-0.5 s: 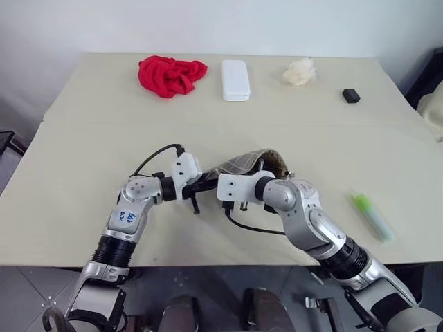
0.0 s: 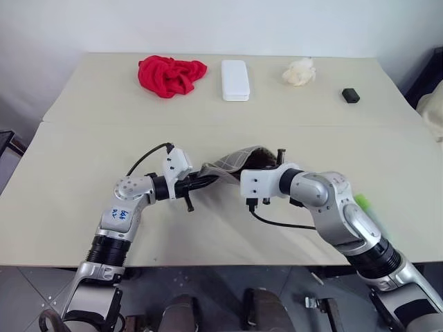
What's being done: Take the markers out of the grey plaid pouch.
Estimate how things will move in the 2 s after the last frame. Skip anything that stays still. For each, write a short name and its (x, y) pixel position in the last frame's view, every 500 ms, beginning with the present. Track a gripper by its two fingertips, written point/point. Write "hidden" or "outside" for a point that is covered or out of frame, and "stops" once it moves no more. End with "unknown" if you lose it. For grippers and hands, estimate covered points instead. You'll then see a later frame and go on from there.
grey plaid pouch: (239, 170) (234, 169) (228, 167) (227, 169) (222, 175)
red and black marker: hidden hidden (338, 201) (359, 219) (361, 224)
left gripper: (219, 177)/(216, 174) (212, 178)/(208, 175) (205, 178)/(201, 176) (203, 176)/(199, 173) (166, 173)/(155, 171)
right gripper: (235, 178)/(238, 173) (284, 191)/(288, 185) (333, 204)/(338, 197) (339, 205)/(365, 188) (307, 205)/(329, 178)

